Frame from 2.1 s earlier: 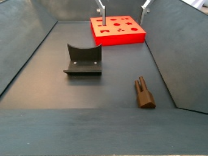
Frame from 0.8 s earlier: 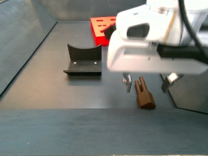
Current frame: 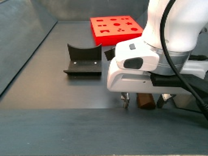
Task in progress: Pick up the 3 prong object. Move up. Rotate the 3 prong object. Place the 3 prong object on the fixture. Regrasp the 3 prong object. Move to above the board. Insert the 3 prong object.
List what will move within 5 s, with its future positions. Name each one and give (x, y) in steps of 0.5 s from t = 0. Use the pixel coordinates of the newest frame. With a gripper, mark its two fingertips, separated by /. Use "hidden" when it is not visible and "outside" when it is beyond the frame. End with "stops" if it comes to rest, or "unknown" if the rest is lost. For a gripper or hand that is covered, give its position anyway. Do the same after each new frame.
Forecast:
brown three-prong object: (144, 94) (143, 94) (144, 94) (144, 88) (144, 82) (140, 66) (135, 49) (135, 44) (137, 44) (140, 46) (143, 48)
gripper: (128, 105)/(157, 106) (136, 105)/(149, 106) (138, 106)/(151, 106) (137, 106)/(150, 107) (139, 97)/(153, 98) (132, 74)/(146, 75) (127, 54)/(139, 55) (126, 51)/(138, 53) (127, 50)/(138, 54) (128, 50)/(137, 55) (129, 49)/(135, 56)

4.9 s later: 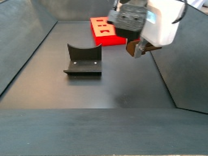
brown three-prong object: (142, 47) (146, 49) (147, 51) (147, 52) (144, 53) (140, 54) (136, 56) (133, 66) (130, 76) (129, 80) (129, 80)
gripper: (129, 49)/(136, 56) (131, 49)/(134, 56) (133, 50)/(131, 55) (135, 50)/(129, 55) (136, 51)/(128, 54) (138, 52)/(127, 53) (138, 53)/(126, 52) (136, 63)/(125, 63) (134, 72)/(124, 72) (140, 72)/(117, 71) (143, 61)/(118, 60)

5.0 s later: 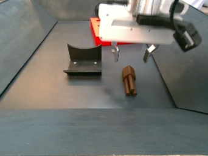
gripper: (143, 61)/(118, 60) (145, 51)/(120, 52) (142, 51)/(121, 57) (138, 49)/(125, 60) (135, 48)/(130, 62) (130, 48)/(135, 62) (126, 48)/(139, 62) (123, 49)/(143, 61) (120, 50)/(145, 59) (119, 53)/(146, 57) (119, 55)/(146, 56)

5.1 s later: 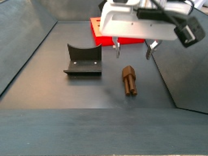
brown three-prong object: (129, 80) (129, 80) (129, 80) (131, 76) (133, 66) (135, 54) (138, 40) (135, 29) (123, 28) (109, 26) (96, 22)
gripper: (119, 56)/(145, 58) (118, 66)/(143, 67) (117, 73)/(141, 74) (123, 72)/(134, 73) (125, 62)/(136, 63) (126, 52)/(138, 53) (128, 38)/(142, 39) (128, 26)/(142, 27) (115, 28)/(126, 29) (105, 30)/(116, 30) (95, 28)/(106, 29)

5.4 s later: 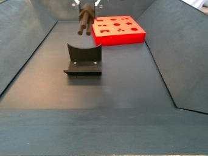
brown three-prong object: (86, 19) (82, 20) (83, 21) (84, 42) (84, 55) stops
gripper: (82, 17)/(94, 18) (77, 15)/(89, 16) (77, 14)/(90, 15) (78, 34)/(90, 34) (79, 46)/(89, 45) (74, 47)/(93, 46) (69, 35)/(94, 33) (66, 16)/(94, 15) (68, 4)/(95, 2) (68, 6)/(95, 3) (68, 7)/(95, 5)

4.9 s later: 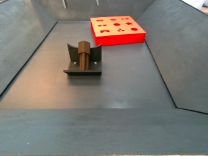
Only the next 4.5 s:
brown three-prong object: (84, 55) (84, 55) (84, 55) (84, 55) (84, 55) (84, 55) (84, 55) (84, 55) (84, 55) (86, 45)
gripper: (68, 7)/(95, 4) (68, 6)/(96, 5) (68, 5)/(97, 5) (69, 4)/(99, 3) (68, 4)/(98, 2) (72, 21)/(99, 18) (74, 39)/(100, 36) (75, 52)/(99, 50) (75, 54)/(98, 52) (81, 44)/(92, 43)

